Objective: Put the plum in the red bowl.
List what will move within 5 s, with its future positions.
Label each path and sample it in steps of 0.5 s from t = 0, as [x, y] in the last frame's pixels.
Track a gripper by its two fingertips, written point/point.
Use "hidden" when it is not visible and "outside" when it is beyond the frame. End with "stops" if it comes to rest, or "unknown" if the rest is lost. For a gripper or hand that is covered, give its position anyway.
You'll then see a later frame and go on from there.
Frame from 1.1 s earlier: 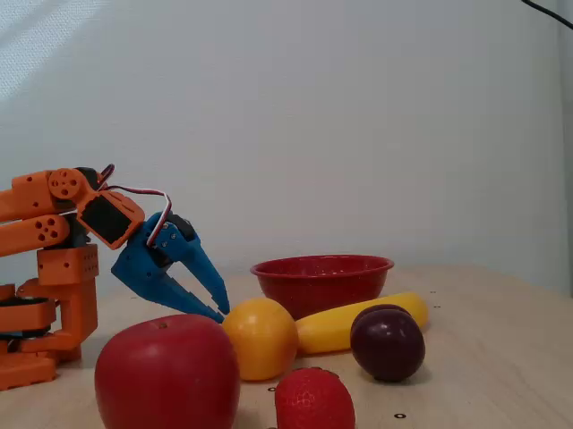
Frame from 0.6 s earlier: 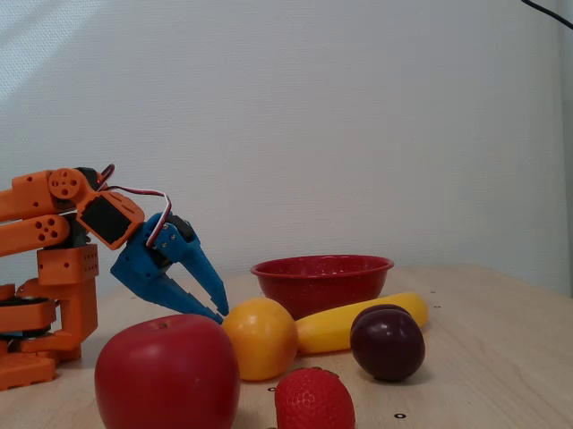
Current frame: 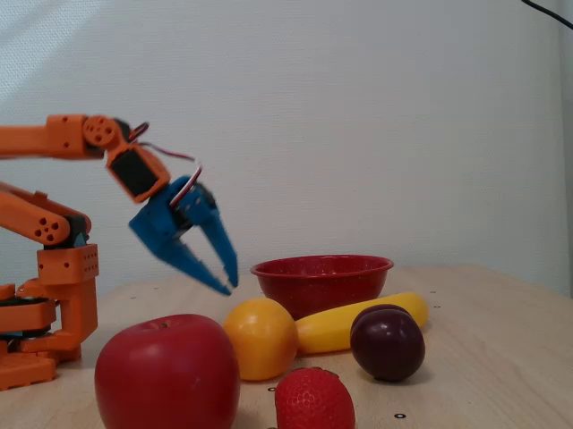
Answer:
dark purple plum: [387, 343] [387, 343] [387, 343] [387, 343] [387, 343] [387, 343] [387, 343] [387, 343] [378, 314] [364, 265] [350, 215]
blue robot gripper: [228, 293]/[235, 286] [255, 260]/[291, 246] [284, 271]/[375, 243] [311, 310]/[423, 278] [322, 339]/[436, 308] [330, 358]/[444, 329] [334, 362]/[443, 336] [339, 367]/[442, 342] [335, 340]/[430, 316] [327, 292]/[412, 267] [319, 244]/[394, 219]

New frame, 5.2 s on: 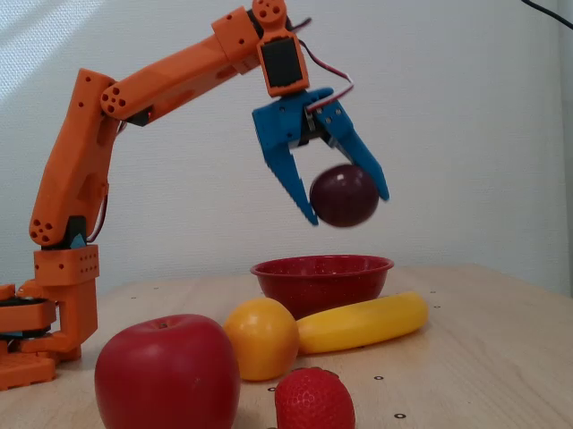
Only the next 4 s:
dark purple plum: [344, 196] [299, 170] [296, 231] [322, 280] [330, 281] stops
blue robot gripper: [316, 224]/[387, 199] [280, 195]/[330, 169] [276, 249]/[321, 236] [287, 259]/[333, 240] [294, 208]/[300, 203] [260, 176]/[266, 170] [223, 221]/[228, 213] [224, 263]/[227, 254] [244, 296]/[246, 287]

